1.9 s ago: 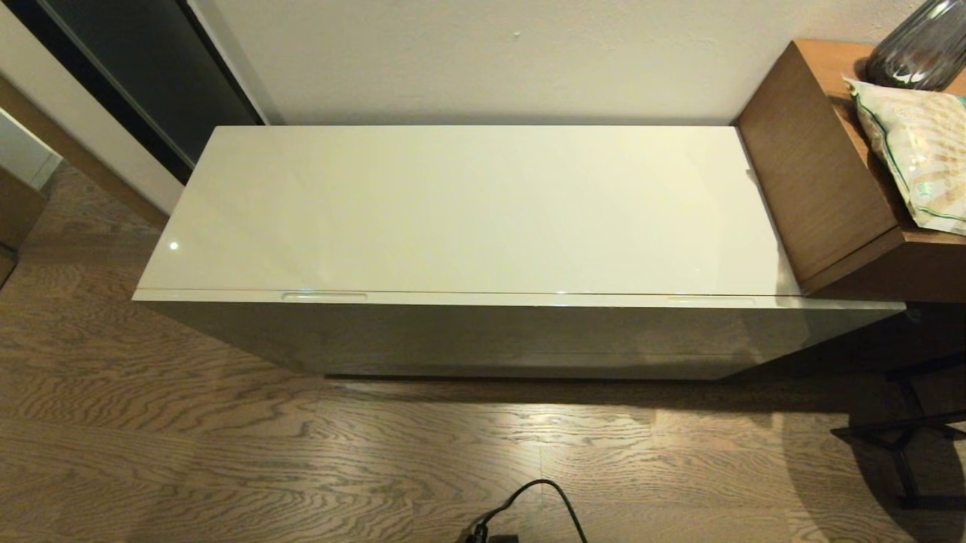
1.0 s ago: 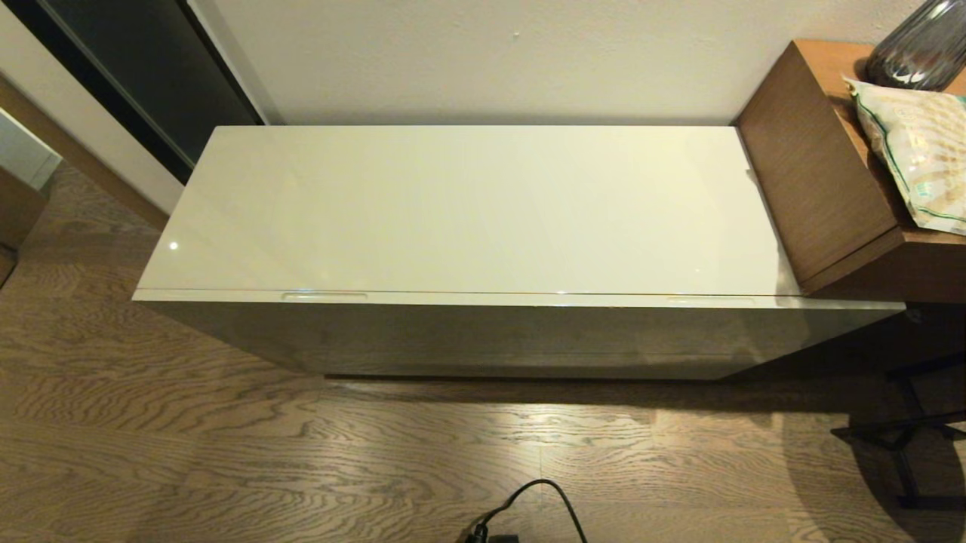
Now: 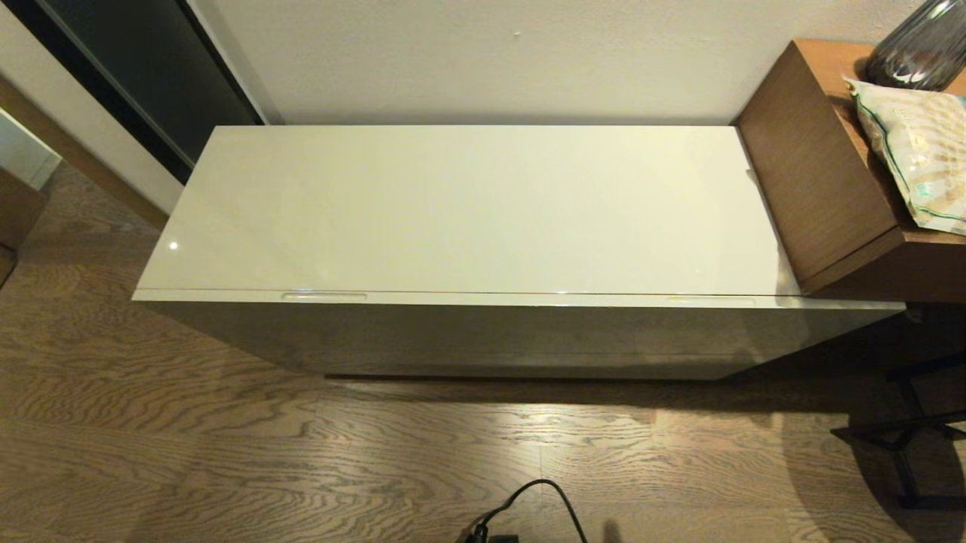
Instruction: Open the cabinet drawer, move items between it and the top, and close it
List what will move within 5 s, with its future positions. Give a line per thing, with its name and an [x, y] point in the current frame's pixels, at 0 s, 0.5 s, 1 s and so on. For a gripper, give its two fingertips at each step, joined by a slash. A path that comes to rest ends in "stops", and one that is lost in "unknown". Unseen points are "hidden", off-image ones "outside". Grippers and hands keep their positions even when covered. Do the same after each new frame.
glossy cabinet drawer: [518, 312] [518, 312] [518, 312] [518, 312] [518, 312] [518, 319] [518, 334] [518, 360] [518, 405] [518, 420] [518, 422]
wrapped white slippers: hidden hidden hidden hidden hidden hidden hidden [653, 341] [664, 399] [668, 416] [669, 418]
wrapped white slippers: hidden hidden hidden hidden hidden hidden hidden [726, 344] [739, 406] [742, 422] [743, 424]
black tape roll: hidden hidden hidden hidden hidden hidden hidden [579, 386] [585, 451] [587, 469] [587, 471]
robot's right gripper: outside [910, 365]/[913, 366] [718, 306]/[720, 306] [681, 273]/[683, 274] [685, 306]/[687, 306] [705, 325]/[706, 326] [728, 360]/[729, 361] [763, 423]/[765, 424] [838, 467]/[840, 468] [883, 456]/[885, 457] [884, 454]/[887, 455]

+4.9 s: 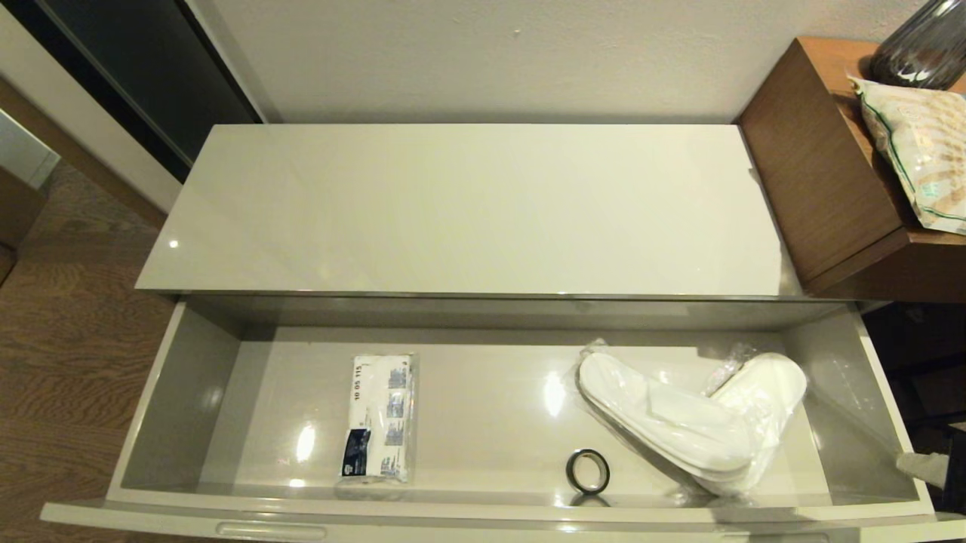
wrapped white slippers: [669, 418] [669, 418] [669, 418] [669, 418] [669, 418] [669, 418] [665, 419] [663, 421] [657, 431] [651, 435] [643, 436]
robot's right gripper: [887, 453]/[890, 454] [859, 472]/[862, 472] [807, 448]/[834, 454] [740, 392]/[796, 386] [704, 372]/[757, 352] [687, 406]/[739, 385] [673, 414]/[726, 398] [671, 421]/[726, 407] [669, 430]/[723, 414] [663, 440]/[715, 416] [658, 442]/[709, 418]

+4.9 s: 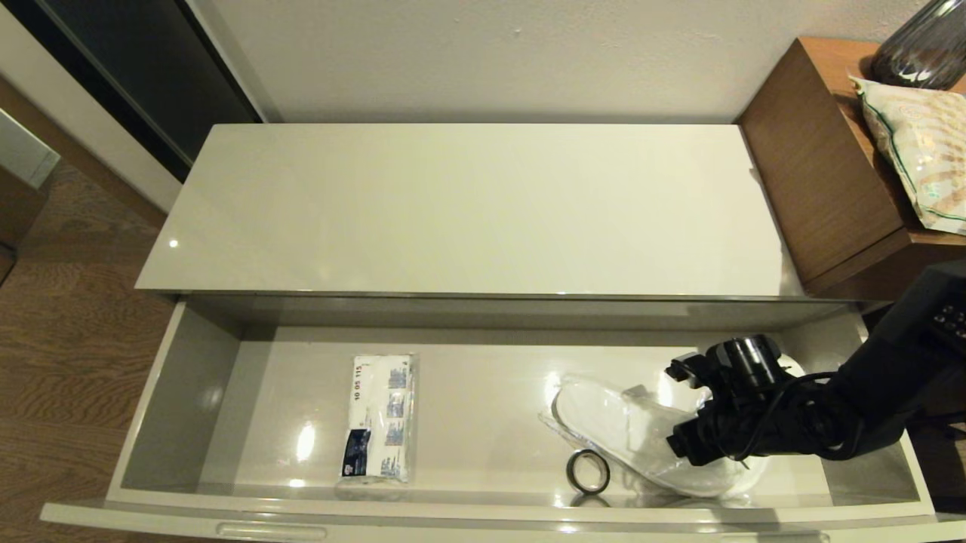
wrapped white slippers: [646, 437] [637, 432] [627, 427] [635, 413] [652, 398] [668, 392] [693, 386] [717, 381] [741, 388] [767, 381] [780, 284]
robot's right gripper: [660, 442]/[711, 418] [659, 438]/[697, 420] [670, 425]/[681, 422] [679, 400]/[687, 398] [694, 390]/[702, 388] [705, 379]/[714, 377] [727, 362]/[736, 360] [752, 343]/[762, 341] [773, 345]/[782, 343] [804, 360]/[814, 357] [820, 253]/[831, 251]

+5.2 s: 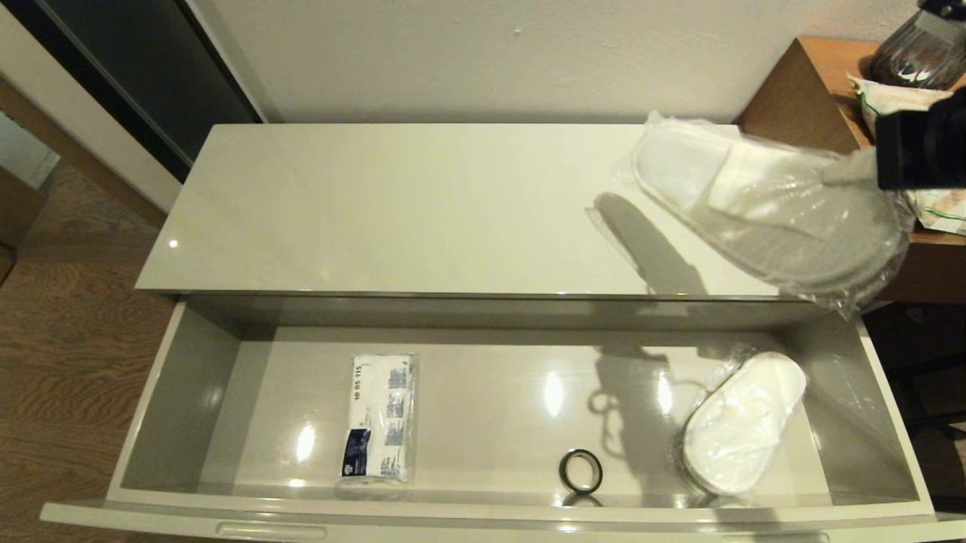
wrapped white slippers: [774, 210] [688, 164] [679, 175] stops
robot's right gripper: [807, 174]/[818, 173] [723, 151]/[746, 150] [720, 149]/[780, 148] [801, 218]/[871, 216] outside outside outside outside outside outside [941, 506]/[943, 507]

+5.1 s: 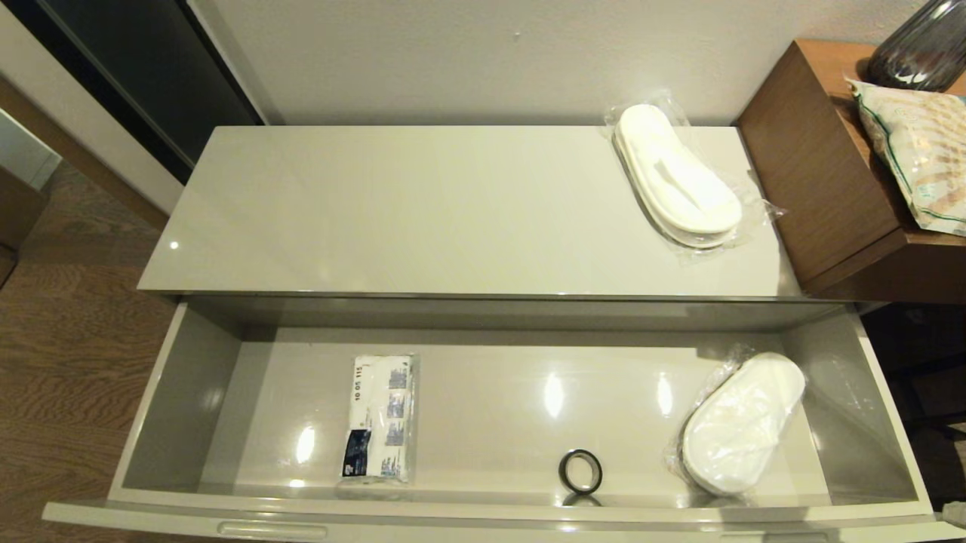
robot's right gripper: [934, 503]/[936, 504] [894, 471]/[897, 472] [841, 441]/[844, 442] [781, 406]/[821, 428] [743, 387]/[802, 418] [720, 353]/[781, 382] [712, 354]/[773, 382] [713, 371]/[777, 400] [721, 376]/[786, 406] [729, 376]/[795, 408] [727, 371]/[791, 402]

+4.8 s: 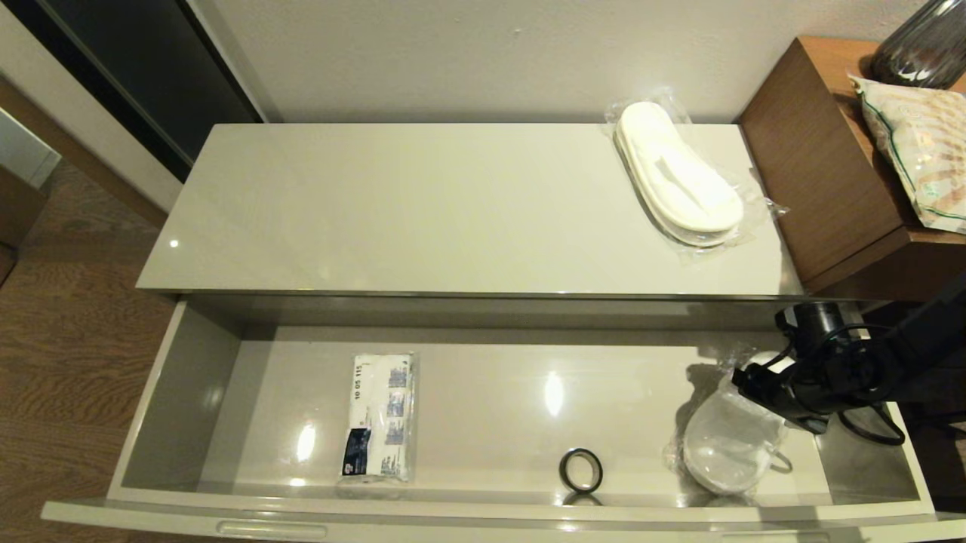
robot's right gripper: [729, 374]/[794, 405] [724, 379]/[788, 409] [720, 384]/[782, 413] [730, 390]/[772, 409] [737, 392]/[766, 406] [738, 391]/[767, 404] [740, 391]/[765, 402] [748, 394]/[756, 398] [753, 385]/[754, 386] [749, 386]/[751, 387] [762, 387]/[764, 388]

